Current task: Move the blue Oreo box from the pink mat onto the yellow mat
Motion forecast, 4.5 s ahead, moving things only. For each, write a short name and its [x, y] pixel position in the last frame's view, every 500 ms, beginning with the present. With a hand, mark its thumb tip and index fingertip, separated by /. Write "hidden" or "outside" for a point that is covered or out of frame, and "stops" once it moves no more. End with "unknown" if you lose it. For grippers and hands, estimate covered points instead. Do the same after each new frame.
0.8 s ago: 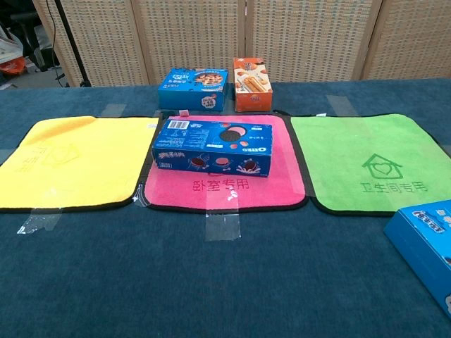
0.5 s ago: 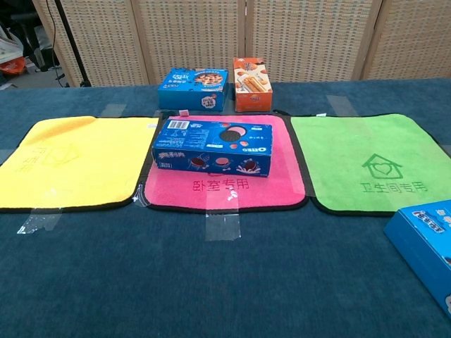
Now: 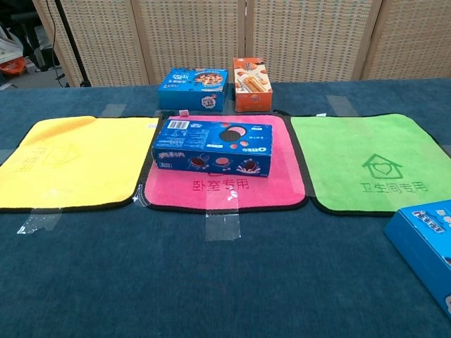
blue Oreo box: [212, 146] [212, 146] [212, 146] [212, 146] [209, 146] [186, 142] [130, 136] [87, 135] [79, 136] [73, 137]
silver five-fingered robot hand: outside outside [217, 123]/[260, 103] [268, 151]/[300, 129] [273, 157]/[302, 137] [233, 151]/[259, 134] [163, 140]/[189, 123] [121, 141]/[144, 123] outside outside

